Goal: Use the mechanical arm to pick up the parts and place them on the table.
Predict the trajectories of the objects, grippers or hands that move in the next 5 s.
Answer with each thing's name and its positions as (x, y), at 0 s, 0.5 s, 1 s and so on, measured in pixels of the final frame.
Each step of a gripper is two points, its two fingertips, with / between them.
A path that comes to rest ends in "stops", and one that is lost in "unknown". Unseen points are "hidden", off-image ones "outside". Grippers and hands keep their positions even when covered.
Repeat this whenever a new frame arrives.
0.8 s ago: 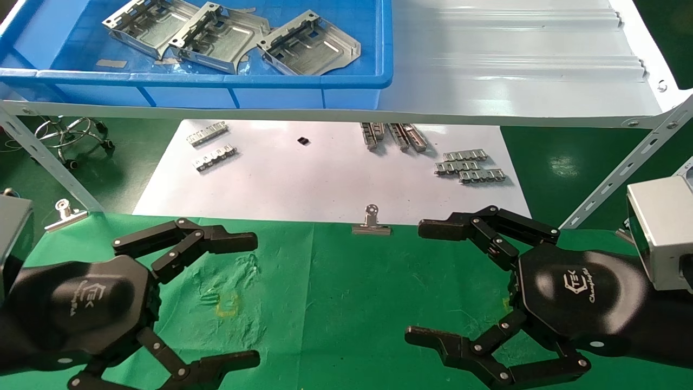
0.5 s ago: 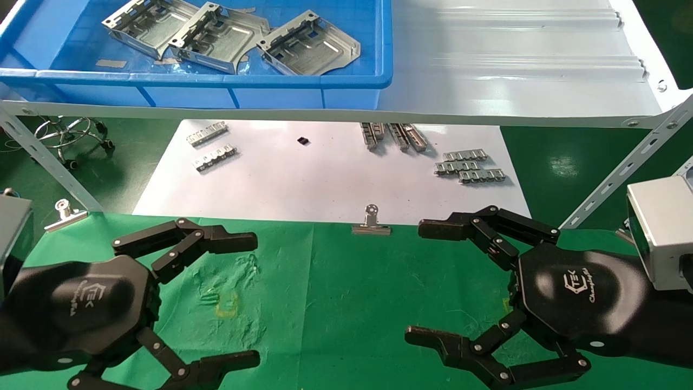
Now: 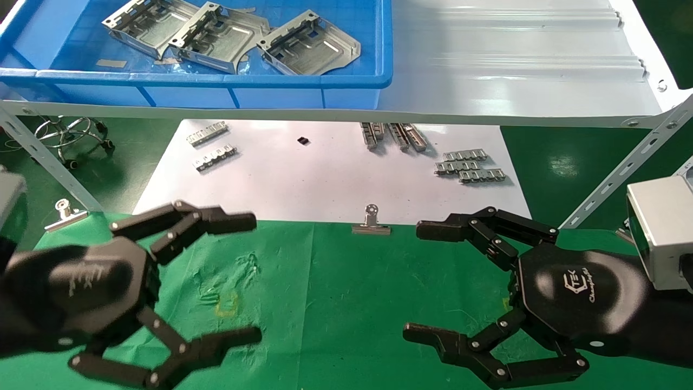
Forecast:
stamped silver metal bracket: (151, 25) (151, 25) (151, 25) (151, 25) (151, 24) (151, 21) (151, 18) (141, 13) hidden (212, 132) (212, 239)
robot's left gripper: (236, 308)/(232, 224) (231, 129)/(204, 85) (191, 41)/(153, 15) (160, 22)/outside (135, 17)/outside (131, 16)/outside (130, 14)/(101, 2) (118, 6)/(107, 2) outside (179, 42)/(174, 35) (204, 219)/(203, 210)
robot's right gripper: (377, 336)/(386, 237) (370, 323)/(379, 245) (363, 298)/(368, 263) (363, 284)/(364, 276) stops

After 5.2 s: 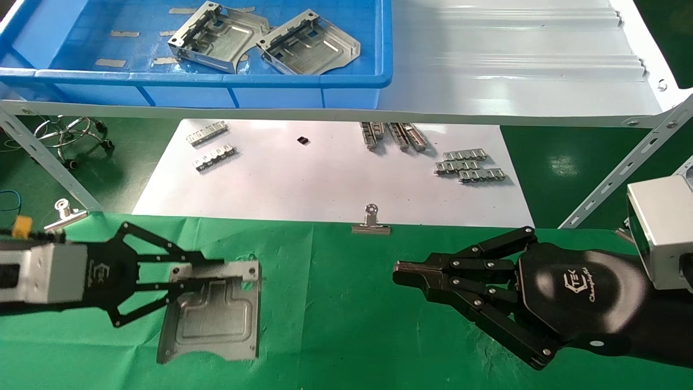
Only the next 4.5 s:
stamped silver metal bracket: (212, 310) (219, 326) (221, 312) stops
robot's left gripper: (207, 272)/(207, 264) (214, 301)/(214, 294) (218, 293)/(219, 286) (217, 291)/(217, 283) (210, 297)/(210, 273) (219, 298)/(216, 254) (228, 300)/(222, 240) (233, 312)/(229, 241) (233, 356)/(236, 263) (232, 375)/(238, 273)
robot's right gripper: (363, 282)/(364, 277) (363, 282)/(364, 277) (363, 282)/(364, 277) (363, 282)/(364, 277) (363, 282)/(364, 277) (363, 285)/(364, 274) (364, 303)/(370, 259) (372, 327)/(381, 242) (377, 337)/(387, 237) (378, 338)/(388, 236)

